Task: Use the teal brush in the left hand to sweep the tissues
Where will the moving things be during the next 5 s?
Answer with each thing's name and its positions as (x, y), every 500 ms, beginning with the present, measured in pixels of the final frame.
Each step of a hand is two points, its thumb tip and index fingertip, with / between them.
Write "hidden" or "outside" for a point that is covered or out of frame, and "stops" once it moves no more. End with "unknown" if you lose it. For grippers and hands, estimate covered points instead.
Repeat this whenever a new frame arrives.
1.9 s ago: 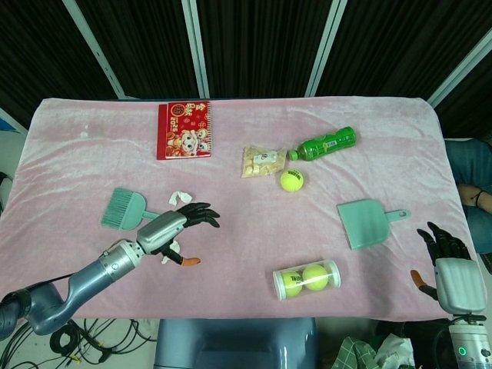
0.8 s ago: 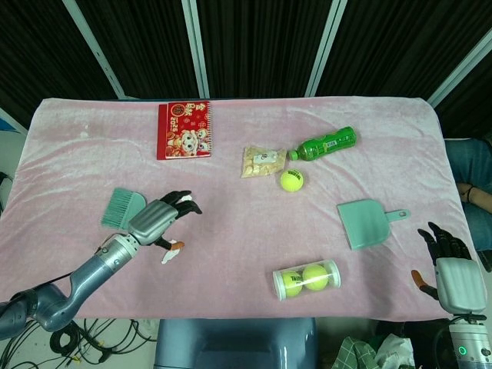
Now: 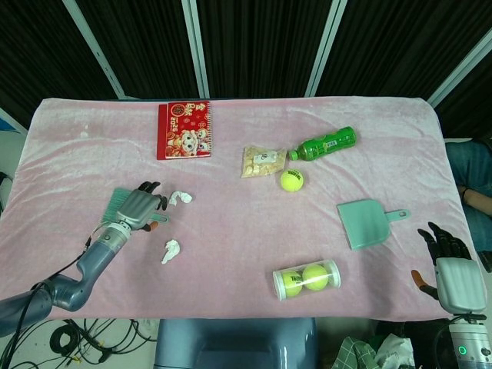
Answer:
teal brush: (131, 211) (131, 211) (130, 210) (127, 212) (121, 226) (129, 245) (157, 245) (190, 236) (229, 225) (206, 220) (212, 239)
crumpled white tissue wad: (171, 251) (171, 251) (171, 251) (171, 251) (171, 251) (171, 251) hidden hidden (214, 248) (211, 248) hidden
left robot hand: (157, 223)/(164, 210) (157, 223)/(162, 213) (156, 223)/(160, 215) (153, 225)/(156, 217) (146, 237)/(149, 229) (152, 252)/(153, 243) (178, 248)/(177, 238) (207, 234)/(206, 224) (239, 220)/(237, 208) (224, 222)/(223, 212) (230, 240)/(229, 230)

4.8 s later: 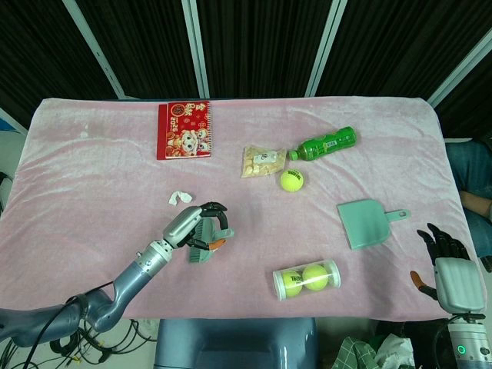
teal brush: (207, 238) (220, 239) (231, 227) (192, 199) (166, 187) (179, 195) (208, 196) (221, 190) (206, 192) (209, 192) (220, 188)
bent white tissue: (180, 198) (180, 198) (180, 198) hidden (180, 198) hidden hidden (216, 199) hidden hidden hidden
left robot hand: (225, 240)/(224, 230) (238, 240)/(236, 229) (240, 223)/(237, 212) (212, 200)/(210, 190) (190, 189)/(189, 180) (201, 191)/(200, 182) (228, 185)/(225, 177) (239, 181)/(236, 172) (229, 187)/(226, 178) (231, 184)/(227, 176) (241, 177)/(237, 168)
right robot hand: (412, 271)/(417, 231) (411, 271)/(417, 230) (412, 272)/(418, 231) (413, 272)/(420, 231) (415, 271)/(423, 231) (417, 272)/(425, 231) (417, 273)/(426, 232) (418, 274)/(427, 232) (418, 274)/(428, 232) stops

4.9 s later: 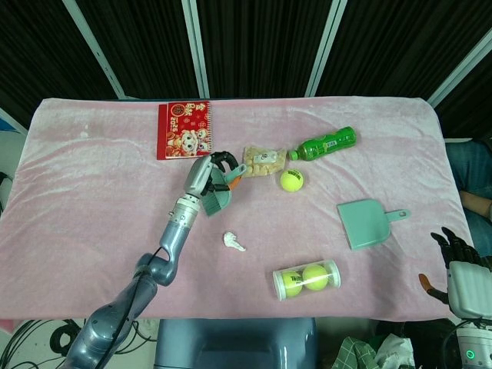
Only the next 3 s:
teal brush: (220, 188) (223, 186) (184, 179) (144, 203) (139, 211) stops
left robot hand: (241, 176)/(236, 168) (244, 178)/(241, 169) (209, 184)/(210, 175) (171, 211)/(174, 202) (163, 221)/(168, 212) (165, 214)/(181, 184) (116, 227)/(126, 191)

